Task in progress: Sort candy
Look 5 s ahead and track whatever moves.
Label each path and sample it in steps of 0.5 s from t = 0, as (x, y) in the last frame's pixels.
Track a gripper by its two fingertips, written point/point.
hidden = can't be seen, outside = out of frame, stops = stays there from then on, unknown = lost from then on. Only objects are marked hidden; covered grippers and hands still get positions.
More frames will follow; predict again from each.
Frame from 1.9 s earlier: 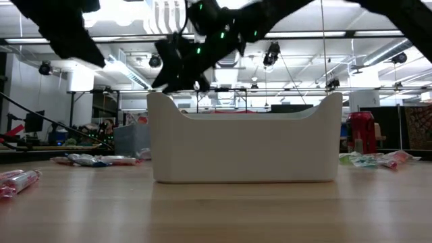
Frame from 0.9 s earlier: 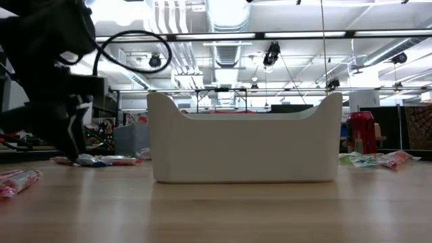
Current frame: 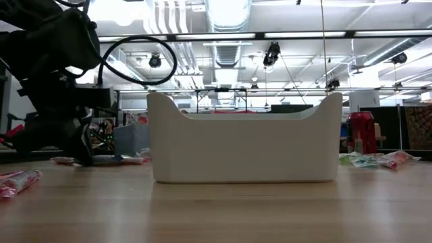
silver and blue wrapped candy: (99, 161) (115, 109) hidden hidden hidden hidden hidden hidden hidden hidden hidden
red and white candy roll: (386, 163) (386, 163) (386, 163) (386, 163) (386, 163) (386, 163) (386, 163) (386, 163) (393, 162) (384, 148) (372, 130)
robot's left gripper: (87, 161)/(87, 162) (103, 112)/(103, 112) (178, 12)/(178, 12) (219, 71)/(219, 70) (210, 69)/(210, 67) (177, 23)/(177, 18) (155, 14)/(155, 8) (154, 18)/(154, 15) (154, 19)/(154, 16) (153, 21)/(154, 18) (152, 23)/(153, 20)
robot's right gripper: outside outside outside outside outside/(292, 10) (332, 50)/(334, 55) (388, 97)/(397, 98) (392, 134)/(410, 135) (385, 156)/(401, 155) (397, 165)/(406, 164) (398, 156)/(398, 156)

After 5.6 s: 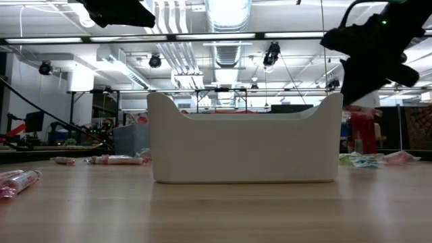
red and white candy roll: (357, 109) (317, 107) (277, 106) (250, 111) hidden hidden hidden hidden hidden hidden hidden
robot's left gripper: (152, 24)/(153, 21) (152, 23)/(153, 20) (152, 23)/(153, 20) (152, 23)/(153, 20) (152, 24)/(152, 21) (143, 34)/(142, 29) (75, 75)/(76, 65) outside outside outside outside
robot's right gripper: (341, 106)/(341, 106) (287, 75)/(287, 75) (248, 75)/(248, 75) (245, 106)/(245, 106) (245, 111)/(245, 109) (247, 92)/(250, 93) (259, 67)/(261, 71) (261, 66)/(262, 70) stops

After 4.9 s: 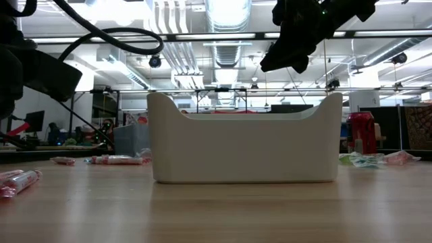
red and white candy roll: hidden (47, 65) (91, 53) (165, 33) (211, 23) (213, 27) (218, 51) (225, 81) hidden hidden hidden
robot's left gripper: outside (30, 113)/(30, 113) outside outside (216, 4)/(216, 4) (216, 6)/(216, 6) outside (170, 16)/(171, 12) (172, 29)/(173, 26) (166, 41)/(167, 39) (162, 48)/(162, 47)
robot's right gripper: (261, 65)/(262, 69) (259, 54)/(259, 58) (234, 45)/(235, 52) (210, 17)/(209, 38) (208, 22)/(206, 43) (207, 33)/(207, 35) (208, 38)/(208, 40) (245, 112)/(246, 112) (251, 118)/(255, 118) (247, 108)/(253, 113) (294, 109)/(300, 117)

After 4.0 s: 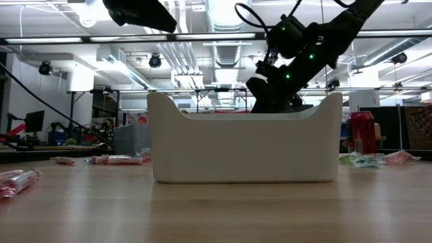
green wrapped ring mint: (365, 161) (365, 161) (365, 161) (365, 161) (357, 153) (349, 144) (342, 136) (296, 97) (250, 58) (205, 19) (197, 26)
robot's left gripper: (172, 29)/(173, 26) (166, 41)/(167, 39) (162, 48)/(162, 47) (149, 45)/(150, 45) (148, 49)/(149, 50) (147, 52)/(148, 53) (174, 33)/(174, 29) (196, 9)/(197, 1) (198, 12)/outside (210, 20)/(213, 5) (210, 10)/(210, 9)
robot's right gripper: (251, 118)/(255, 118) (247, 108)/(253, 113) (294, 109)/(300, 117) (358, 137)/(368, 138) (369, 163)/(379, 161) (362, 178)/(367, 176) (340, 136)/(340, 136) (267, 38)/(267, 38) (229, 22)/(229, 22) (207, 21)/(208, 20) (204, 21)/(205, 21)

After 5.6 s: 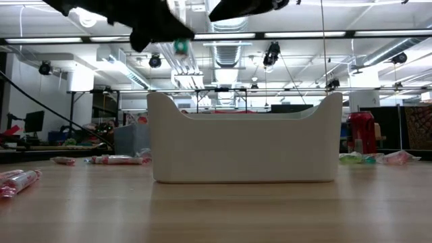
green wrapped ring mint: (181, 47) (146, 115) hidden hidden hidden hidden hidden hidden hidden hidden hidden
red and white candy roll: (63, 161) (63, 161) (63, 161) (63, 161) (63, 161) (63, 161) (63, 161) (63, 161) (59, 152) (164, 64) (215, 38)
robot's left gripper: (191, 37)/(192, 36) (157, 110)/(158, 110) (150, 127)/(153, 128) (159, 108)/(162, 108) (109, 114)/(106, 112) (76, 135)/(70, 139) (63, 149)/(53, 155) (67, 158)/(60, 162) (61, 150)/(60, 150) (169, 68)/(169, 68) (217, 33)/(217, 33)
robot's right gripper: (212, 21)/(218, 20) (226, 36)/(231, 35) (227, 36)/(233, 35) (235, 39)/(241, 39) (241, 42)/(245, 43) (243, 45)/(247, 46) (244, 47)/(249, 48) (244, 48)/(249, 49) (245, 50)/(249, 51) (239, 53)/(242, 56) (221, 34)/(225, 36)

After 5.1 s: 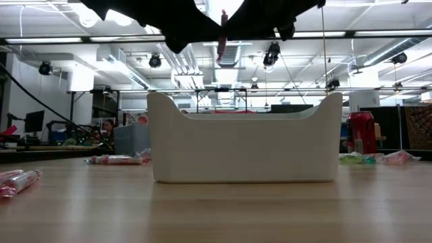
red and white candy roll: (222, 36) (228, 32) (230, 26) (229, 41) (233, 82) (236, 110) hidden hidden hidden hidden hidden
robot's left gripper: (221, 35)/(221, 35) (227, 30)/(227, 29) (229, 23)/(229, 22) (221, 37)/(222, 31) (195, 60)/(200, 60) (170, 81)/(172, 83) (119, 91)/(108, 86) (34, 77)/outside outside outside outside
robot's right gripper: (221, 37)/(226, 40) (225, 48)/(230, 51) (226, 50)/(227, 50) (227, 61)/(227, 61) (240, 101)/(240, 101) (239, 119)/(244, 120) (237, 101)/(243, 104) (234, 61)/(238, 68) (236, 51)/(239, 60) stops

